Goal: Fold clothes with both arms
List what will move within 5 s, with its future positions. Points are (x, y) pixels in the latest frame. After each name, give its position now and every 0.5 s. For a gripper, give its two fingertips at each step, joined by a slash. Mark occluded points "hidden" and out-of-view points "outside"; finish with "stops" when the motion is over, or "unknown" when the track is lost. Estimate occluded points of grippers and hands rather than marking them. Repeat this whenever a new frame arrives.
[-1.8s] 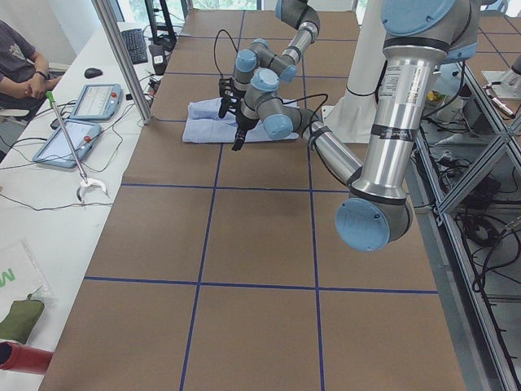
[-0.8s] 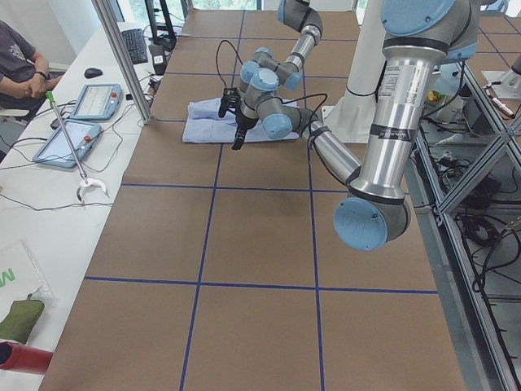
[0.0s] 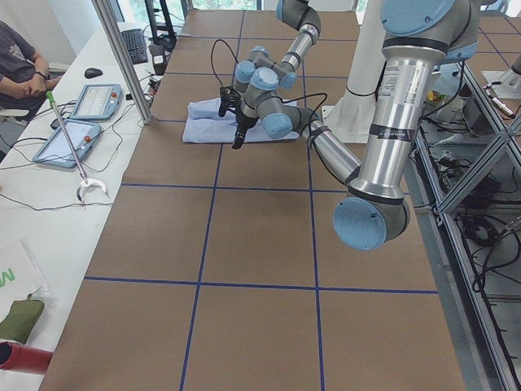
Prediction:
robot's right gripper: (241, 122)/(238, 107) (239, 117)/(236, 102) (238, 107)/(235, 92) (241, 93)/(237, 79) (240, 86)/(236, 73) (237, 90)/(232, 77) (233, 102)/(228, 88) (231, 105)/(226, 92) (231, 106)/(226, 92) (228, 102)/(224, 88) (230, 94)/(225, 80)

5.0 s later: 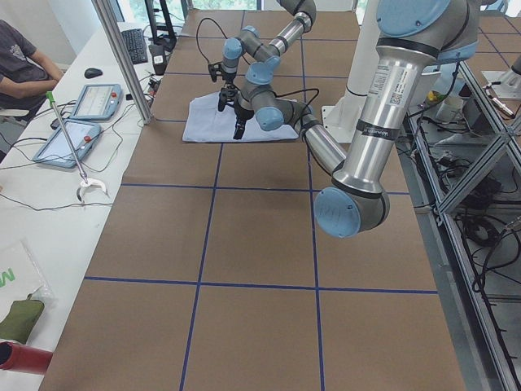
robot's right gripper: (230, 95)/(225, 81) (233, 87)/(228, 73) (240, 84)/(234, 71) (261, 91)/(257, 78) (281, 100)/(276, 87) (290, 113)/(283, 102) (287, 117)/(280, 105) stops

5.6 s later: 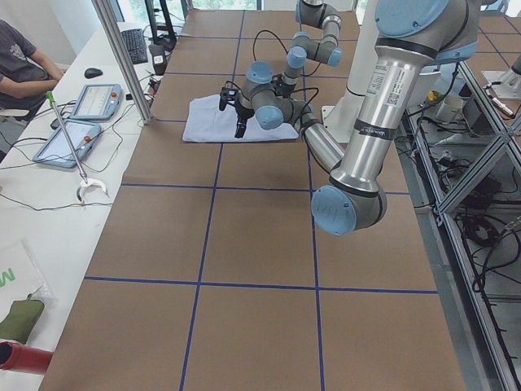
robot's right gripper: (284, 111)/(278, 98) (285, 111)/(279, 97) (285, 111)/(280, 101) (284, 109)/(283, 107) (284, 107)/(284, 107) (286, 97)/(286, 97) (288, 95)/(288, 94) (291, 97)/(288, 88) (292, 95)/(289, 83) (293, 92)/(290, 79) (288, 91)/(285, 80)

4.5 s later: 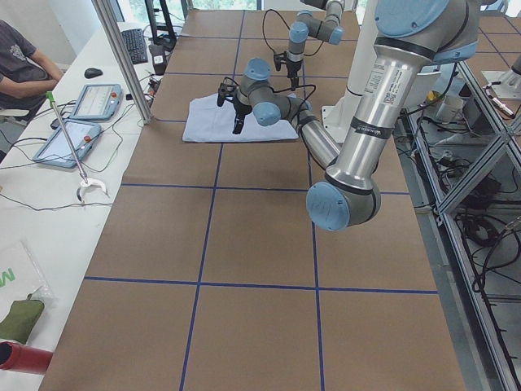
robot's left gripper: (235, 133)/(238, 116) (235, 133)/(238, 116) (234, 133)/(238, 116) (234, 136)/(237, 118) (234, 137)/(236, 120) (233, 135)/(236, 117) (234, 131)/(237, 113) (257, 127)/(256, 109) (286, 127)/(282, 111) (297, 138)/(292, 123) (299, 141)/(295, 128)
robot's right gripper: (293, 91)/(290, 79) (287, 92)/(284, 80) (273, 99)/(271, 88) (270, 102)/(268, 90) (266, 94)/(265, 81) (267, 87)/(266, 74) (271, 82)/(269, 71) (277, 75)/(276, 65) (280, 71)/(280, 62) stops

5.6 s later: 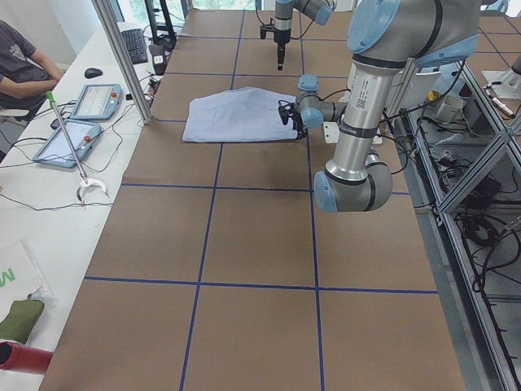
robot's left gripper: (299, 140)/(295, 130) (298, 139)/(294, 131) (296, 139)/(294, 133) (295, 134)/(294, 134) (293, 130)/(293, 130) stops
robot's right gripper: (280, 71)/(280, 62) (280, 71)/(280, 62) (280, 71)/(280, 62) (280, 72)/(280, 63) (285, 80)/(288, 71) (289, 92)/(295, 83) (287, 98)/(295, 90) (289, 101)/(298, 93) stops

